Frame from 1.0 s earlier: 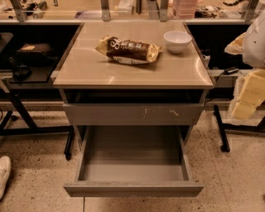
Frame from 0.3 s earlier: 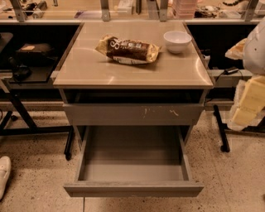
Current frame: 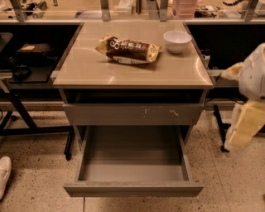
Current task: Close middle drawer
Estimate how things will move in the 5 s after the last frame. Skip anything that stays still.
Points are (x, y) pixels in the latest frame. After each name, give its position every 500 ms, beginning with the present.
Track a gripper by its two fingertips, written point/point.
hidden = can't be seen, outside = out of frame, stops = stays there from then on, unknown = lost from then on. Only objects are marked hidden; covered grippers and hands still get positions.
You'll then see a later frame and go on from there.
robot gripper: (222, 75)/(232, 146) (211, 125)/(216, 165) (200, 177)/(200, 170) (200, 178)/(199, 173) (193, 190)/(192, 186) (186, 198)/(186, 194) (183, 192)/(183, 189) (180, 193)/(180, 190) (175, 194)/(175, 190) (172, 192)/(172, 189) (170, 192)/(170, 189)

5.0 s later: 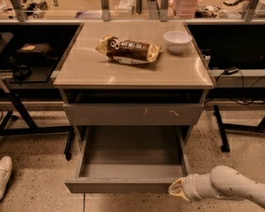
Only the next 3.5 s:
grey wooden drawer: (133, 153) (133, 147) (134, 141) (134, 136) (134, 132) (133, 129) (133, 125) (133, 122)
robot gripper: (170, 192)/(170, 189) (170, 184)/(169, 193) (170, 176)/(168, 197) (168, 168)/(165, 190) (160, 161)/(161, 162) (162, 159)/(163, 161) (165, 150)/(163, 170) (168, 141)/(163, 179)

